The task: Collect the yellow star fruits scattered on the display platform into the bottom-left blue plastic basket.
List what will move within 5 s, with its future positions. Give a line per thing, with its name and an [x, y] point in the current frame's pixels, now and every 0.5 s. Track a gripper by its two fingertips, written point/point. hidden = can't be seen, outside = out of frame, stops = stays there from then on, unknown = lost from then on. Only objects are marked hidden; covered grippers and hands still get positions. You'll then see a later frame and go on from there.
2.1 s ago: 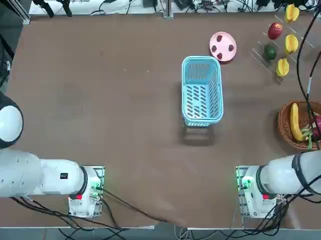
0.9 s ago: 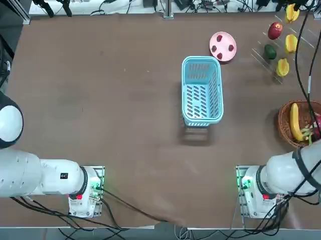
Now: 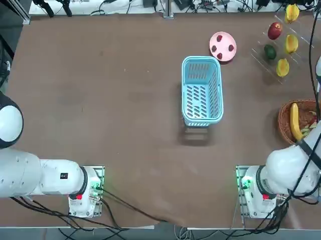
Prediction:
yellow star fruit: [292, 14] [292, 14] [292, 14] [292, 14] [292, 14] [292, 14] [291, 13] [291, 13] [290, 13] [270, 22] [240, 43]
right gripper: [284, 4]/[302, 5] [290, 4]/[307, 6] [294, 7]/[309, 8] [293, 11]/[308, 12] [291, 13]/[306, 15] [290, 15]/[303, 16] [290, 15]/[298, 16] [291, 16]/[297, 16] [290, 15]/[296, 16] [269, 22]/[276, 23] [239, 42]/[245, 43]

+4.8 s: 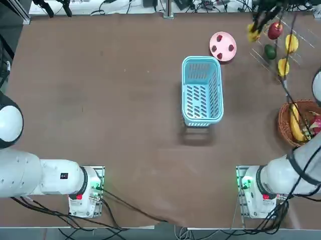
yellow star fruit: [254, 32] [226, 54] [206, 80] [195, 109] [196, 109] stops
right gripper: [252, 31]/[259, 32] [225, 52]/[231, 54] [206, 71]/[214, 73] [207, 64]/[222, 68] [238, 55]/[253, 58] [270, 45]/[284, 48] [292, 38]/[306, 40] [291, 38]/[305, 41] [290, 40]/[303, 42] [289, 42]/[299, 44] [289, 43]/[296, 43]

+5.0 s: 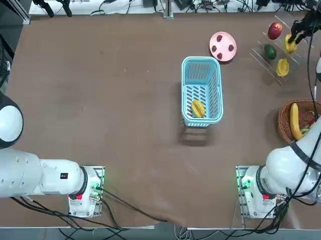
yellow star fruit: [198, 109] [198, 109] [198, 109] [198, 109] [198, 109] [196, 110] [193, 112] stops
yellow star fruit: [290, 43] [289, 43] [277, 37] [255, 40] [221, 52] [204, 69] [194, 89] stops
right gripper: [289, 43]/[296, 43] [289, 41]/[295, 43] [277, 33]/[283, 35] [254, 35]/[260, 36] [220, 46]/[225, 48] [211, 55]/[221, 59] [211, 64]/[226, 71] [237, 43]/[253, 49] [270, 33]/[287, 37] [284, 38]/[300, 43] [279, 47]/[293, 52]

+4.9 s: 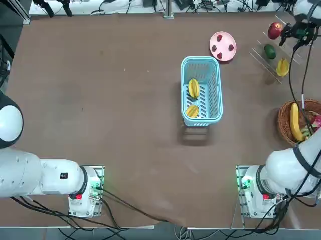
yellow star fruit: [283, 67] [283, 67] [283, 67] [283, 67] [283, 67] [283, 68] [284, 69] [284, 71] [286, 59] [254, 54] [221, 62]
right gripper: [280, 46]/[294, 50] [277, 51]/[291, 57] [278, 57]/[292, 63] [281, 61]/[295, 67] [281, 63]/[294, 69] [281, 65]/[292, 70] [283, 67]/[289, 68] [283, 68]/[290, 71] [285, 55]/[292, 56] [252, 48]/[259, 50] [219, 56]/[225, 58]

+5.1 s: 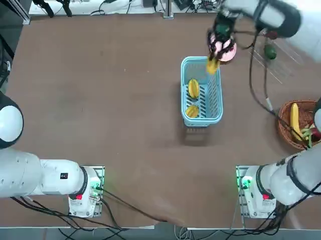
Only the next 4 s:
yellow star fruit: [213, 65] [209, 91] [202, 107] stops
right gripper: [211, 59]/[217, 61] [207, 85]/[214, 86] [212, 67]/[228, 72] [241, 35]/[258, 39] [263, 25]/[283, 25] [266, 19]/[286, 19] [269, 14]/[289, 13] [270, 12]/[290, 11] [271, 11]/[291, 10]

